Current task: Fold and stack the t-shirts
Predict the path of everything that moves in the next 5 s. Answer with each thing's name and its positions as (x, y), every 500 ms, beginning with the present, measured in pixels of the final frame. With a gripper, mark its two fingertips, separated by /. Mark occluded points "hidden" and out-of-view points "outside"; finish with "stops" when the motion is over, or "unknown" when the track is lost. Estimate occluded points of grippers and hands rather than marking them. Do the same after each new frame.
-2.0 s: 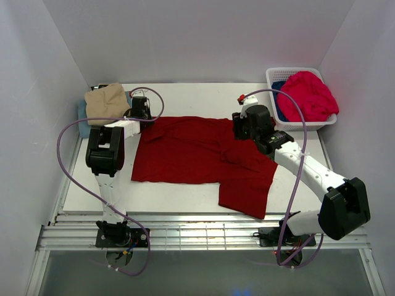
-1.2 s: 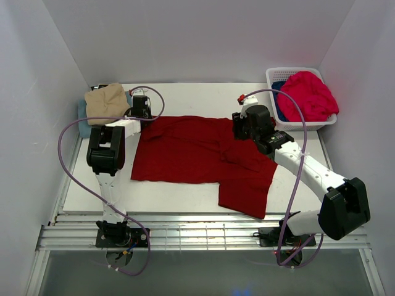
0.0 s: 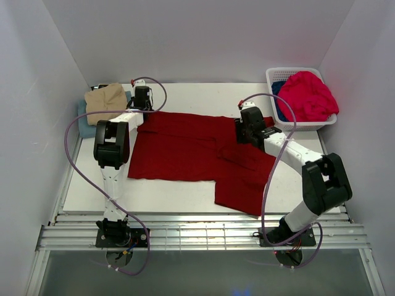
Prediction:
robot's left gripper: (144, 109)/(144, 109) (143, 112)/(143, 112) (142, 113)/(142, 113) (136, 113)/(141, 112) (122, 93)/(140, 88) (122, 153)/(139, 147) (121, 173)/(139, 166) (127, 181)/(142, 173) stops
robot's right gripper: (238, 137)/(246, 136) (243, 130)/(249, 130) (245, 127)/(245, 127) (244, 122)/(245, 122) (253, 98)/(262, 97) (246, 162)/(254, 161) (247, 179)/(256, 178) (246, 188)/(254, 188) (251, 195)/(258, 195) (254, 199)/(262, 200) (254, 200)/(258, 200)

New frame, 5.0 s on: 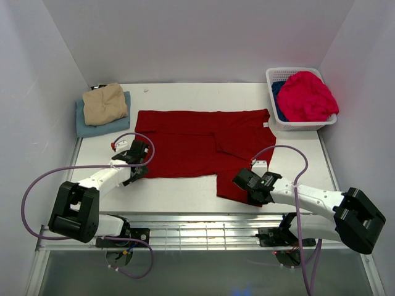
dark red t-shirt: (207, 150) (207, 150) (207, 150) (207, 150) (207, 150) (206, 147) (204, 141) (203, 136) stops
robot's left gripper: (127, 181)/(139, 174) (128, 180)/(140, 173) (127, 179)/(137, 173) (130, 179)/(133, 178) (131, 177)/(131, 177) (129, 161)/(129, 161) (133, 152)/(133, 152) (133, 134)/(133, 134) stops
robot's right gripper: (254, 200)/(259, 200) (254, 200)/(254, 200) (257, 201)/(257, 201) (257, 200)/(257, 200) (257, 198)/(257, 198) (254, 180)/(254, 180) (264, 157)/(264, 157) (257, 132)/(257, 132) (259, 129)/(259, 129) (262, 127)/(262, 127) (259, 115)/(259, 115)

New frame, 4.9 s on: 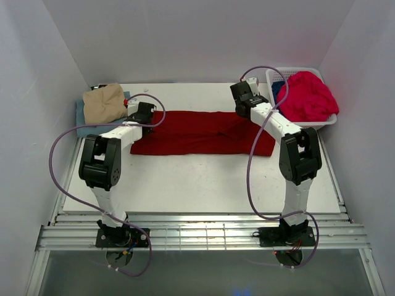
robot's left gripper: (135, 134)/(135, 134) (136, 130)/(136, 130) (129, 128)/(141, 125) (160, 105)/(170, 101) (201, 142)/(210, 142) (202, 144)/(210, 145) (201, 145)/(209, 145) (199, 147)/(206, 148) (198, 147)/(206, 147) (178, 133)/(187, 133) (150, 126)/(150, 126)
robot's right gripper: (260, 114)/(260, 114) (256, 121)/(256, 121) (254, 115)/(259, 114) (253, 106)/(258, 105) (236, 138)/(239, 138) (233, 139)/(236, 138) (230, 141)/(235, 140) (231, 130)/(232, 130) (229, 118)/(233, 117) (245, 116)/(249, 116) (248, 145)/(248, 145)

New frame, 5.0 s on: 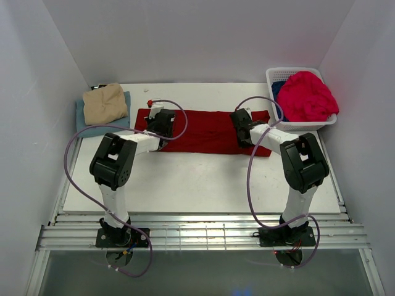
dark red t-shirt: (203, 132) (203, 131) (198, 135) (193, 139) (205, 148) (212, 156) (213, 157) (213, 157) (209, 153) (202, 144) (199, 139)
robot's left gripper: (150, 127)/(150, 127) (151, 134)/(151, 134) (149, 149)/(149, 149) (162, 166)/(162, 166) (188, 188)/(188, 188) (228, 146)/(228, 146) (218, 115)/(218, 115) (227, 123)/(227, 123) (222, 125)/(222, 125) (201, 112)/(201, 112) (198, 109)/(206, 110)
robot's right gripper: (248, 145)/(248, 145) (247, 143)/(247, 143) (244, 129)/(244, 129) (241, 119)/(241, 119) (234, 113)/(234, 113) (258, 70)/(260, 70) (274, 120)/(277, 120) (271, 132)/(273, 131) (266, 134)/(267, 134) (252, 138)/(254, 138) (241, 143)/(247, 142)

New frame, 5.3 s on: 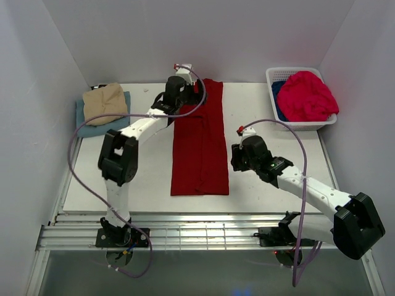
robot's left gripper: (191, 94)/(207, 96) (165, 165)/(183, 164) (163, 178)/(181, 175) (170, 186)/(187, 183) (175, 194)/(192, 192) (167, 199)/(184, 194) (161, 198)/(174, 194) (162, 196)/(172, 193) (163, 192)/(179, 189) (167, 187)/(179, 185) (167, 190)/(177, 189)
robot's right gripper: (231, 161)/(239, 160) (222, 182)/(228, 180) (222, 185)/(229, 184) (224, 188)/(231, 187) (223, 189)/(229, 187) (220, 188)/(227, 187) stops

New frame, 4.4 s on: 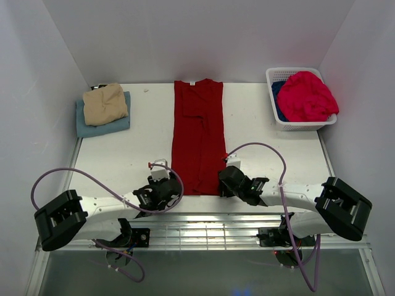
dark red t-shirt: (199, 139) (199, 139) (199, 139) (199, 138) (199, 131) (199, 122) (199, 118) (199, 115) stops
robot's left gripper: (166, 187)/(178, 186) (167, 190)/(177, 188) (169, 191)/(173, 191) (177, 188)/(177, 188) (179, 171)/(179, 171) (177, 151)/(177, 151) (180, 129)/(180, 129) (180, 125)/(180, 125) (180, 123)/(180, 123) (180, 113)/(180, 113) (178, 116)/(178, 116)
robot's right gripper: (219, 188)/(225, 187) (220, 187)/(225, 186) (221, 187)/(223, 187) (223, 185)/(223, 185) (219, 165)/(219, 165) (219, 146)/(219, 146) (215, 128)/(215, 128) (216, 123)/(216, 123) (218, 119)/(218, 119) (219, 112)/(219, 112) (217, 110)/(219, 110)

